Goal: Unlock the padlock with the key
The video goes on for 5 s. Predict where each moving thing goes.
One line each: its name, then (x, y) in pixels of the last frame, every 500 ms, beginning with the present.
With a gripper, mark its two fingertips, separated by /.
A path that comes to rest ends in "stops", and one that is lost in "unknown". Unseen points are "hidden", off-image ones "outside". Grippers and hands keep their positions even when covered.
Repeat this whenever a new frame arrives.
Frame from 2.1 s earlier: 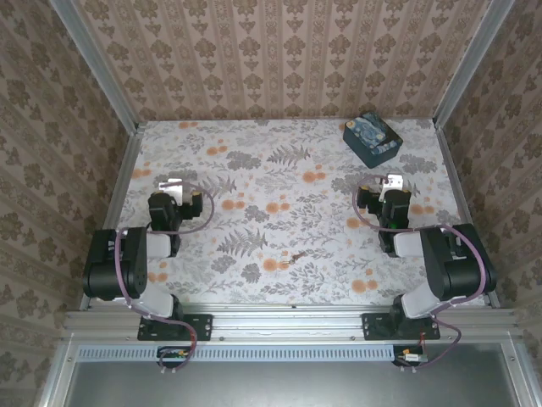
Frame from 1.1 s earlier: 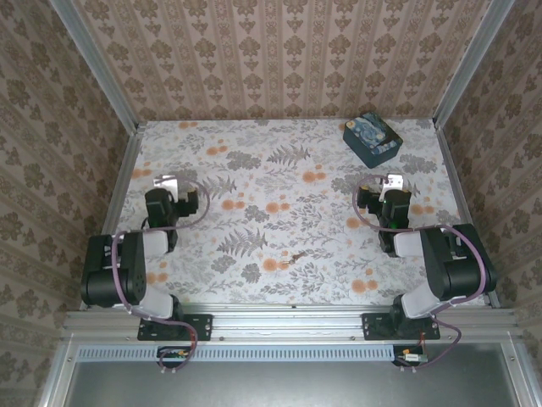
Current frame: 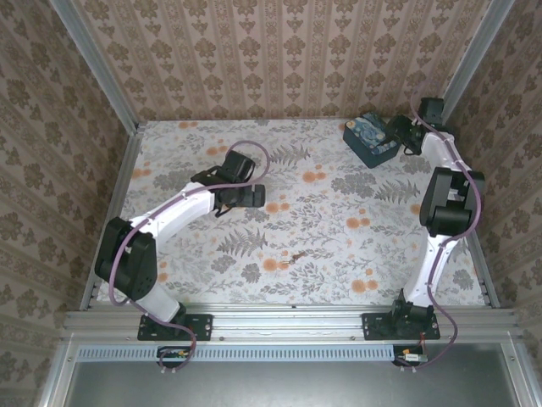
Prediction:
blue Starry Night case: (373, 140) (370, 139) (351, 143) (332, 147) (307, 161) (282, 181) (270, 187) stops
small black padlock: hidden hidden hidden hidden hidden (305, 196) (286, 208) stops
robot's left gripper: (227, 196)/(257, 197) (232, 189)/(262, 192) (230, 183)/(260, 188) (223, 179)/(252, 182) (218, 168)/(248, 171) (227, 182)/(256, 182) (225, 205)/(254, 206) (245, 237)/(269, 239) (226, 240)/(250, 237) (221, 242)/(245, 239) (227, 246)/(251, 246)
robot's right gripper: (391, 129)/(409, 142) (386, 126)/(403, 141) (391, 118)/(405, 136) (367, 126)/(380, 140) (318, 158)/(332, 165) (284, 188)/(298, 196) (299, 197)/(313, 204) (305, 251)/(316, 254) (290, 262)/(300, 261) (288, 263)/(298, 262) (294, 263)/(297, 263)

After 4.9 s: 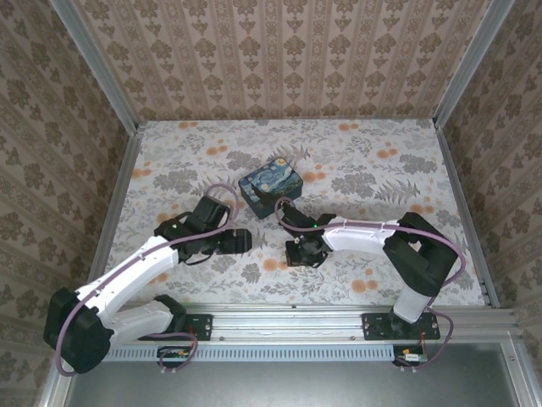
small keys on a ring: (293, 259) (293, 258) (293, 257) (293, 256) (292, 255) (290, 256) (288, 256) (287, 255) (287, 254) stops
robot's left gripper: (223, 244)/(247, 243) (246, 259)/(267, 260) (273, 255)/(286, 253) (282, 250)/(289, 247) (282, 253)/(288, 251) (283, 254)/(286, 253) (274, 253)/(279, 251) (271, 251)/(278, 250) (278, 250)/(284, 249) (279, 255)/(282, 254) (281, 254)/(281, 254)
robot's right gripper: (293, 263)/(298, 263) (296, 262)/(296, 262) (296, 262)/(296, 262) (294, 262)/(294, 262) (291, 261)/(291, 261) (288, 259)/(288, 259) (289, 258)/(289, 258) (289, 259)/(289, 259) (288, 259)/(288, 259) (288, 259)/(288, 259) (284, 256)/(289, 257)

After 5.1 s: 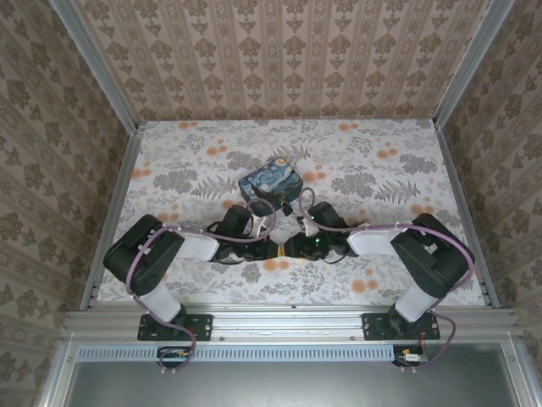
small keys on a ring: (283, 252) (285, 243) (287, 234) (288, 229) (287, 230) (287, 231) (287, 235) (287, 235) (290, 235) (299, 235) (317, 221)
robot's left gripper: (280, 254)/(280, 254) (280, 233)/(280, 233) (278, 231)/(278, 231) (281, 229)/(281, 229) (282, 229)/(282, 229) (283, 229)/(283, 229) (281, 230)/(283, 231) (269, 223)/(275, 225) (269, 222)/(275, 223) (267, 223)/(273, 223) (264, 220)/(286, 216)
robot's right gripper: (284, 253)/(293, 254) (294, 224)/(303, 223) (292, 222)/(299, 223) (290, 225)/(295, 224) (289, 227)/(293, 226) (288, 229)/(290, 228) (289, 232)/(289, 232) (289, 233)/(289, 233) (293, 231)/(293, 231) (300, 236)/(300, 236) (326, 213)/(326, 213)

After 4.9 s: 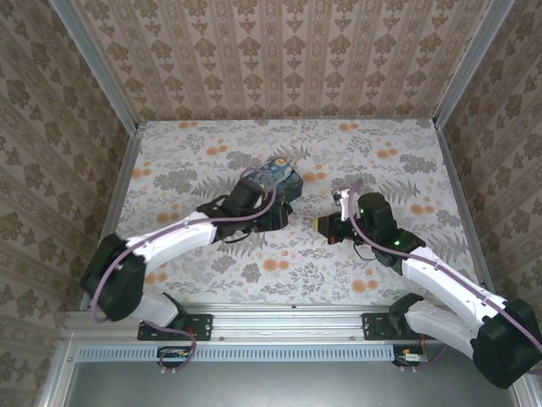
small black padlock: (286, 208) hidden hidden hidden hidden (284, 204) (286, 199) (287, 199) (286, 198) (284, 197) (281, 195)
small keys on a ring: (314, 224) (330, 210) (346, 197) (342, 201) (335, 210) (319, 214) (308, 210) (303, 206) (299, 205) (297, 203) (294, 201)
robot's left gripper: (263, 221)/(284, 219) (281, 207)/(301, 199) (276, 215)/(293, 206) (279, 212)/(287, 207) (283, 210)/(290, 207) (286, 205)/(291, 200) (287, 202)/(292, 196) (289, 200)/(293, 194) (287, 199)/(291, 193) (285, 198)/(288, 191) (283, 196)/(287, 189)
robot's right gripper: (315, 220)/(315, 220) (345, 201)/(345, 201) (349, 199)/(349, 199) (344, 201)/(344, 201) (338, 211)/(338, 211) (317, 215)/(317, 215) (307, 208)/(307, 208) (304, 205)/(304, 205) (301, 201)/(301, 201) (297, 202)/(297, 202) (295, 199)/(295, 199)

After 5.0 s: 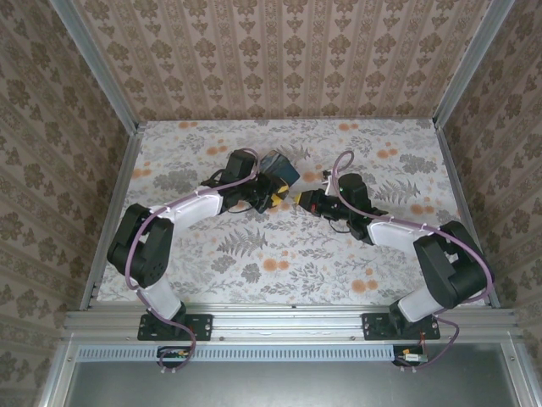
blue Starry Night case: (269, 180) (264, 180) (264, 181) (257, 186) (257, 191) stops
small black padlock: (281, 195) (278, 195) (278, 193) (267, 203) stops
small keys on a ring: (294, 201) (290, 201) (285, 202) (283, 216) (280, 215) (277, 213) (275, 214) (274, 215) (273, 211) stops
robot's left gripper: (283, 196)/(287, 190) (279, 197)/(282, 190) (279, 194)/(282, 187) (268, 204)/(272, 198) (268, 207)/(272, 201) (268, 207)/(272, 201) (265, 204)/(270, 198) stops
robot's right gripper: (295, 199)/(295, 199) (290, 200)/(290, 200) (287, 201)/(287, 201) (285, 216)/(285, 216) (283, 216)/(283, 216) (279, 213)/(279, 213) (278, 215)/(278, 215) (277, 216)/(277, 216) (275, 212)/(275, 212) stops

